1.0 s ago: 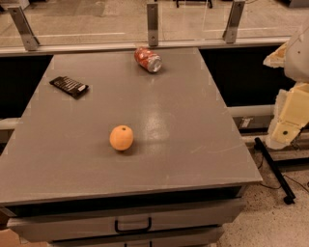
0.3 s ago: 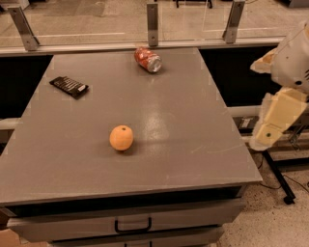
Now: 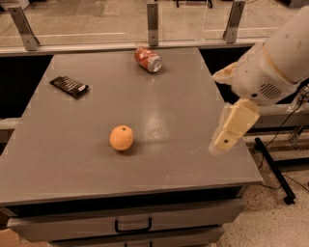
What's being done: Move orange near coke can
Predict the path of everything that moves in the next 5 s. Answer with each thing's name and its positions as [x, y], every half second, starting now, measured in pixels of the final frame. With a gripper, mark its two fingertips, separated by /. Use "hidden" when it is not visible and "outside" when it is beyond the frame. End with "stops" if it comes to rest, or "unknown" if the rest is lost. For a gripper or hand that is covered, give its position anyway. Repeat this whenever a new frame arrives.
orange: [122, 138] [122, 138] [122, 138] [122, 138] [122, 138] [124, 135] [132, 127] [140, 119] [147, 109] [154, 89] [162, 69]
robot gripper: [213, 151]/[213, 77] [166, 157]/[169, 87] [127, 166]/[134, 97] [110, 174]/[120, 107] [107, 162]/[116, 118] [111, 147]/[116, 125] [119, 138]/[123, 117] [127, 129]/[131, 110] [134, 119]/[138, 99] [142, 99]/[147, 81] [151, 79]/[156, 62]

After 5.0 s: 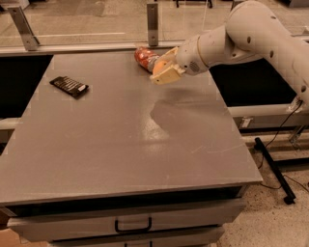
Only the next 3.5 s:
orange: [162, 69] [168, 65] [170, 63] [170, 63] [166, 66] [164, 68] stops
robot gripper: [151, 79]/[156, 62] [157, 72]/[163, 57] [160, 70]/[166, 55] [159, 69]/[166, 55] [155, 76]/[167, 53] [153, 82]/[171, 48] [156, 82]/[179, 41] [177, 72]/[195, 25]

